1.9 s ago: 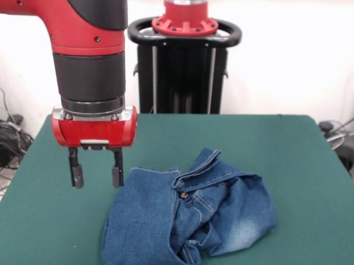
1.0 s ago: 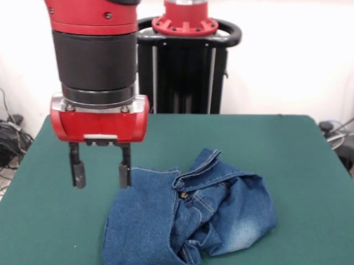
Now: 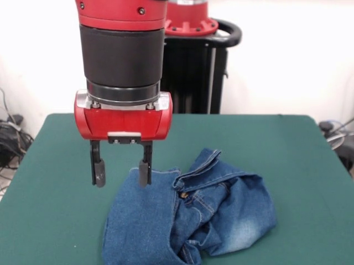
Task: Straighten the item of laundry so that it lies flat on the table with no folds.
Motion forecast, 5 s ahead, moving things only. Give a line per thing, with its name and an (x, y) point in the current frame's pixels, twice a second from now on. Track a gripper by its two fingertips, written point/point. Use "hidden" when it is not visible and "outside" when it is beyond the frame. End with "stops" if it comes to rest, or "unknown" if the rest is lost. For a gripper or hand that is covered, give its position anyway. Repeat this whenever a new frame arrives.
gripper: (142, 182)/(111, 184) (145, 192)/(115, 193) (171, 196)/(142, 198) (210, 189)/(181, 192) (200, 198)/(172, 200) (187, 227)/(161, 229) (191, 241)/(167, 242) (216, 222)/(191, 223) (222, 199)/(194, 200) (220, 197)/(193, 198) (231, 190)/(207, 191)

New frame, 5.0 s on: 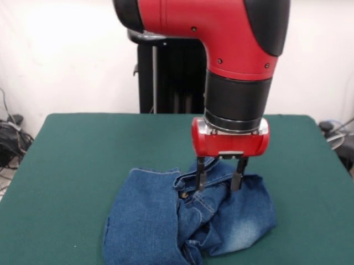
gripper: (233, 189)/(208, 190) (234, 196)/(210, 197) (232, 218)/(209, 218) (221, 224)/(198, 224) (192, 224)/(169, 223) (177, 224)/(154, 223) (181, 224)/(158, 223) (183, 212)/(158, 211) (194, 193)/(169, 192) (204, 187)/(179, 187) (205, 185)/(182, 184)

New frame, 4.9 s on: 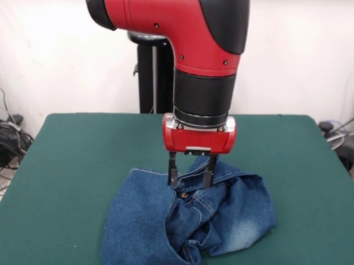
gripper: (205, 187)/(180, 186) (207, 180)/(185, 180) (200, 186)/(178, 186) (196, 208)/(175, 208) (196, 212)/(175, 212) (196, 212)/(175, 212) (197, 212)/(176, 212) (201, 213)/(180, 213) (226, 210)/(204, 211) (242, 206)/(218, 207) (236, 207)/(212, 207)

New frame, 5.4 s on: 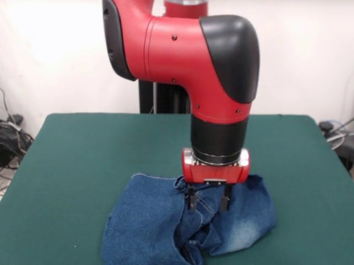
blue jeans: (186, 215) (186, 215) (185, 215) (182, 215) (178, 215) (176, 215) (177, 214) (179, 207) (155, 169) (126, 114) (93, 69)
gripper: (223, 210)/(201, 210) (219, 212)/(197, 213) (214, 219)/(193, 219) (200, 226)/(180, 226) (183, 228)/(173, 228) (178, 228)/(178, 228) (181, 216)/(181, 216) (175, 168)/(175, 168) (147, 94)/(147, 94) outside outside

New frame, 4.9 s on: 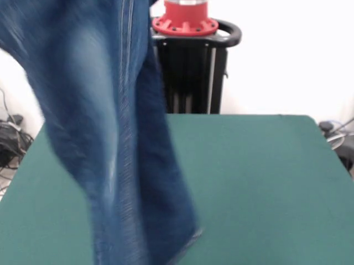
blue jeans: (102, 77) (88, 34) (82, 28) (66, 47) (72, 51) (75, 94) (87, 120) (97, 156) (122, 221) (191, 239) (166, 201)
gripper: outside outside outside outside outside outside outside outside (138, 113)/(138, 113) (206, 159)/(206, 159) (170, 85)/(170, 85)

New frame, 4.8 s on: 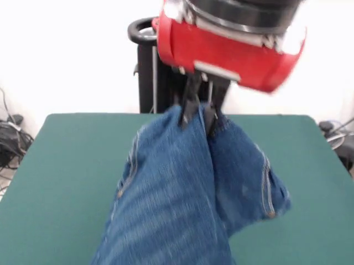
blue jeans: (183, 226) (141, 165) (97, 132) (75, 153) (82, 172) (104, 173) (128, 162) (146, 153) (164, 146) (187, 139) (201, 138)
gripper: (197, 125)/(197, 125) (124, 20)/(124, 20) outside (74, 26)/(74, 26) (91, 72)/(91, 72) (120, 86)/(120, 86) (152, 76)/(152, 76) (173, 69)/(173, 69) (190, 65)/(190, 65) (208, 56)/(208, 56) (228, 51)/(228, 51)

